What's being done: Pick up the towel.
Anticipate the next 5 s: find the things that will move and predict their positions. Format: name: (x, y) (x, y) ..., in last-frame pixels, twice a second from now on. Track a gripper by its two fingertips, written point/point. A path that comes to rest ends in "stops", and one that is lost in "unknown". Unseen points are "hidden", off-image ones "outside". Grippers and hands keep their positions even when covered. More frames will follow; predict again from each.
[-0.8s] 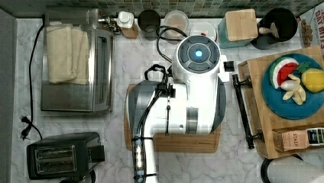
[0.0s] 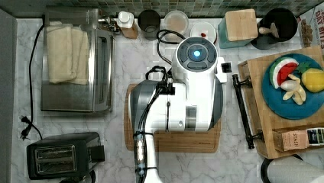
folded beige towel: (67, 54) (67, 54) (67, 54) (67, 54) (67, 54) (67, 54) (67, 54) (67, 54) (67, 54) (68, 52) (75, 48)
gripper: (183, 89)/(179, 86) (179, 74)/(175, 72) (164, 63)/(160, 60) (133, 63)/(128, 61) (107, 69)/(84, 68) (96, 71)/(67, 74) (92, 73)/(65, 76) (78, 64)/(50, 69) (71, 69)/(43, 72) (69, 66)/(54, 67) (71, 62)/(65, 62)

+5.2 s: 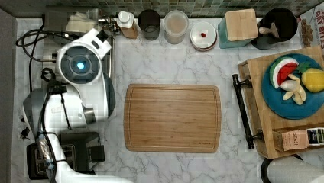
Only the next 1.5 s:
folded beige towel: (82, 45) (117, 51) (172, 74) (185, 94)
gripper: (76, 59)/(70, 59) (111, 65)/(106, 64) (161, 81)/(156, 78) (185, 96)/(181, 93)

